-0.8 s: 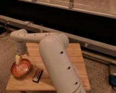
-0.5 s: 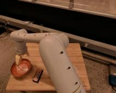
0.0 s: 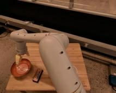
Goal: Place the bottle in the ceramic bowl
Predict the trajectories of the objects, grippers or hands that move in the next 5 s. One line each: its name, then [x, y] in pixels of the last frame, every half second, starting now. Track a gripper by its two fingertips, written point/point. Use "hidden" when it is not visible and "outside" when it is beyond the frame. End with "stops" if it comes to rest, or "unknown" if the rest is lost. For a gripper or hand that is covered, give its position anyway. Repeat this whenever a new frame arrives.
robot's right gripper: [18, 66]/[28, 58] [18, 66]/[28, 58] [18, 66]/[28, 58] [18, 66]/[28, 58] [19, 65]/[29, 58] [32, 63]/[42, 57] [44, 62]/[54, 57] [54, 59]/[65, 56] [57, 58]/[67, 55] [57, 58]/[67, 55] [58, 57]/[67, 55]

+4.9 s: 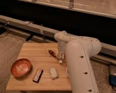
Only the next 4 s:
clear plastic bottle with white cap: [61, 56] [56, 55] [51, 55] [43, 55] [33, 55] [26, 57] [23, 58] [20, 61] [18, 63]
robot's right gripper: [57, 57]/[67, 55] [60, 57]/[64, 56] [55, 56]/[56, 55] [42, 55]/[42, 55] [32, 56]/[32, 55] [26, 57]/[27, 57] [23, 61]/[26, 58] [16, 65]/[23, 57] [16, 66]/[23, 59]

